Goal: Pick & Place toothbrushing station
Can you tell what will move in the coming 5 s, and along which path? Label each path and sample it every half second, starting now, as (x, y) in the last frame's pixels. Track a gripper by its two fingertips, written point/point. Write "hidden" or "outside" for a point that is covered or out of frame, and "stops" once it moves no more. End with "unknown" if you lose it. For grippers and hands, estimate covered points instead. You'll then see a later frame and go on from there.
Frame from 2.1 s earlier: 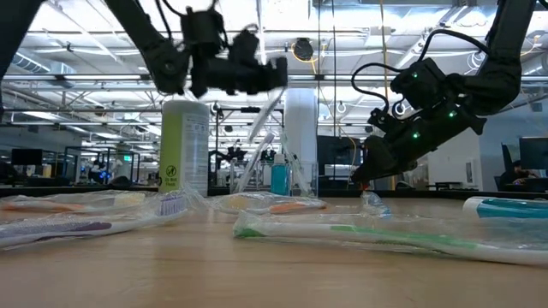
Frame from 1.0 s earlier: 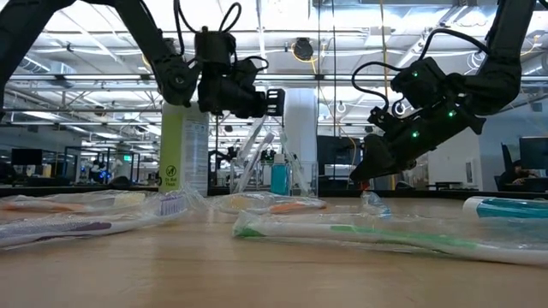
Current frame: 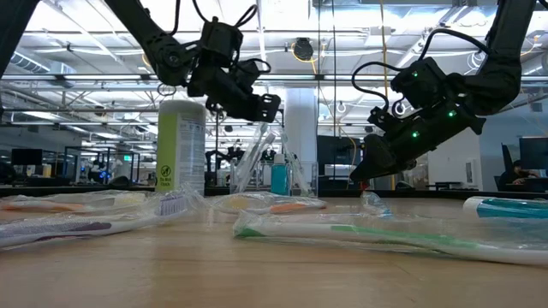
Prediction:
robot's left gripper: (260, 116)/(265, 117) (262, 96)/(267, 98) (262, 110)/(266, 110) (264, 123)/(268, 123) (259, 131)/(262, 132) (247, 108)/(250, 110) (213, 99)/(216, 99) (149, 79)/(144, 76) (95, 61)/(80, 55) outside (13, 174)/outside

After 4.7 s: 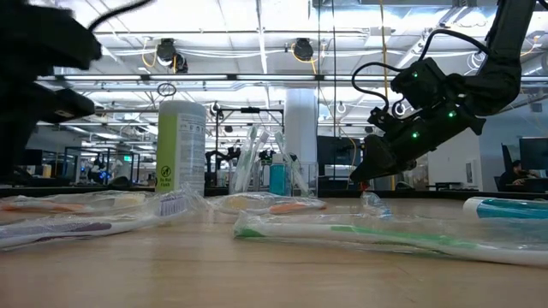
small blue mouthwash bottle: hidden hidden hidden hidden hidden hidden hidden (190, 127) (264, 110) (269, 129) (270, 145)
robot's left gripper: outside (11, 175)/outside outside outside outside outside outside (189, 114)/(178, 123) (260, 90)/(253, 96) (270, 114)/(263, 119) (262, 128)/(255, 133)

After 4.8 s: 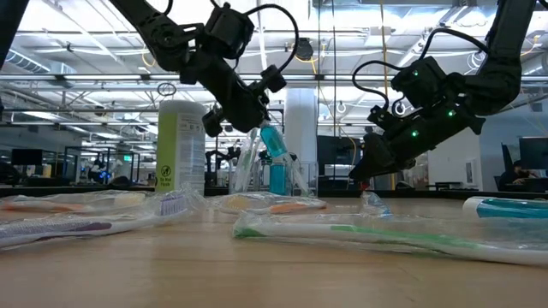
wrapped green and white toothbrush: (244, 157) (237, 160) (230, 162) stops
small blue mouthwash bottle: (272, 140) (266, 152) (259, 164) (264, 172) stops
clear plastic organizer: (273, 179) (266, 179) (259, 179) stops
robot's left gripper: (269, 118)/(262, 123) (258, 138)/(249, 142) (261, 140)/(251, 146) (267, 137)/(259, 146) (274, 118)/(271, 128) (235, 81)/(238, 83) (222, 103)/(223, 102) (235, 91)/(236, 89) (234, 92)/(236, 90) (234, 91)/(236, 89) (237, 87)/(238, 85)
robot's right gripper: (351, 176)/(358, 176) (351, 176)/(358, 176) (351, 176)/(358, 176) (351, 176)/(358, 176) (350, 174)/(357, 174) (335, 155)/(340, 159) (343, 172)/(346, 176) (354, 188)/(358, 192) (360, 195)/(364, 198) (388, 186)/(387, 189) (406, 190)/(399, 192)

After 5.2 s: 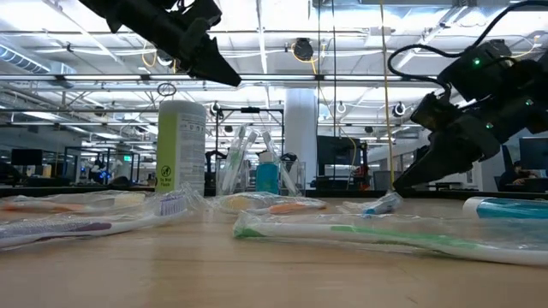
wrapped blue toothbrush: (373, 207) (366, 209) (344, 208) (323, 171) (287, 110) (295, 118) (308, 130) (301, 150) stops
robot's right gripper: (402, 180)/(395, 185) (391, 200)/(385, 204) (388, 215)/(383, 218) (377, 192)/(376, 193) (344, 109)/(343, 109) (326, 89)/(325, 88) (332, 97)/(331, 96) (324, 114)/(322, 112) (320, 118)/(313, 108) (314, 100)/(319, 92) (333, 133)/(338, 130)

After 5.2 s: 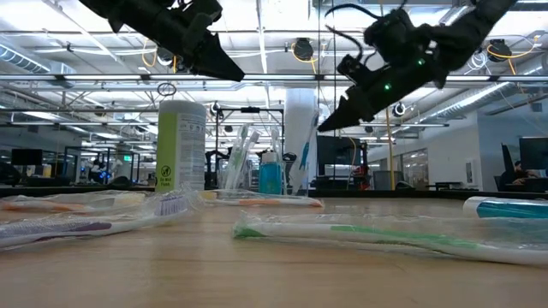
wrapped blue toothbrush: (305, 151) (297, 157) (292, 160) stops
wrapped orange toothbrush: (260, 199) (260, 199) (260, 199) (260, 199) (260, 199) (260, 199) (260, 199) (260, 199) (260, 199) (261, 200) (265, 176)
robot's left gripper: (242, 78)/(244, 75) (244, 75)/(246, 72) (243, 78)/(245, 74) (240, 74)/(239, 68) (234, 152)/(233, 152) (231, 180)/(229, 183) (225, 183)/(223, 187) (216, 189)/(211, 195) (206, 206)/(201, 214) (202, 210)/(199, 214) (215, 173)/(213, 175)
robot's right gripper: (319, 129)/(320, 129) (301, 137)/(301, 137) (291, 134)/(291, 134) (323, 142)/(323, 142) (347, 133)/(347, 133) stops

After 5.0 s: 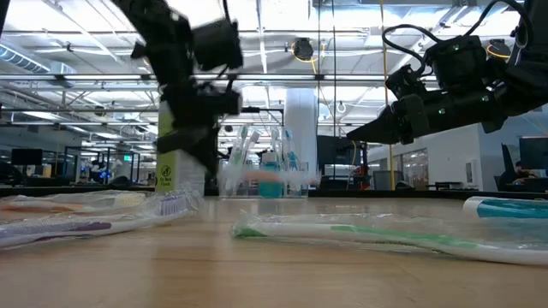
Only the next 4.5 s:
wrapped orange toothbrush: (265, 176) (253, 154) (240, 131) (226, 112) (216, 126) (222, 129) (230, 141) (236, 148) stops
robot's left gripper: (215, 173)/(213, 175) (241, 93)/(238, 96) (224, 91)/(221, 92) (219, 67)/(217, 69) (213, 90)/(210, 91) (214, 93)/(211, 94) (230, 103)/(224, 107) (246, 109)/(238, 118) (239, 118)/(236, 123) (231, 107)/(228, 115)

